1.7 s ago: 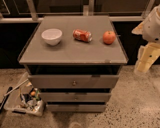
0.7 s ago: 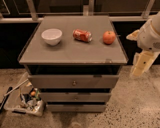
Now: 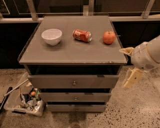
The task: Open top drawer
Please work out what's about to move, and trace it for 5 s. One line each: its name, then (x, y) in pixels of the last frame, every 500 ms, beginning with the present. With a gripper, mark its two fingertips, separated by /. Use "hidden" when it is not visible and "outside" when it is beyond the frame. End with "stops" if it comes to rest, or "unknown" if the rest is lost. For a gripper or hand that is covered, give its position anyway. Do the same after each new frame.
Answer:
robot gripper with yellow fingers: (119, 50)/(124, 88) (115, 58)/(120, 95) (112, 64)/(114, 99) (109, 68)/(108, 101) (106, 69)/(102, 101) (102, 71)/(98, 100) (100, 71)/(96, 99) (99, 68)/(95, 96) (98, 67)/(95, 95) (96, 68)/(93, 94) (95, 70)/(92, 92)

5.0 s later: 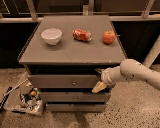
gray drawer with metal knob: (74, 77) (73, 78) (73, 79) (73, 81) (73, 81) stops
robot gripper with yellow fingers: (95, 70)/(92, 92) (93, 73)/(92, 89) (91, 77)/(91, 86) (90, 81)/(91, 86) (91, 83)/(92, 88) (91, 83)/(92, 88) (94, 78)/(94, 96) (97, 74)/(95, 103) (95, 77)/(94, 101) (93, 81)/(93, 92) (93, 83)/(93, 91)

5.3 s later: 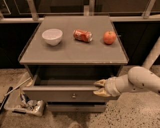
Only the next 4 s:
gray drawer with metal knob: (73, 83) (73, 83) (72, 84) (72, 84) (72, 86) (72, 87) (72, 90) (71, 92) (71, 95)
robot gripper with yellow fingers: (94, 84)/(93, 92) (94, 85)/(94, 93) (95, 86)/(95, 94) (95, 86)/(95, 95) (97, 88)/(96, 104) (99, 88)/(96, 107) (100, 96)/(99, 107) (102, 101)/(101, 112) (104, 106)/(102, 117)

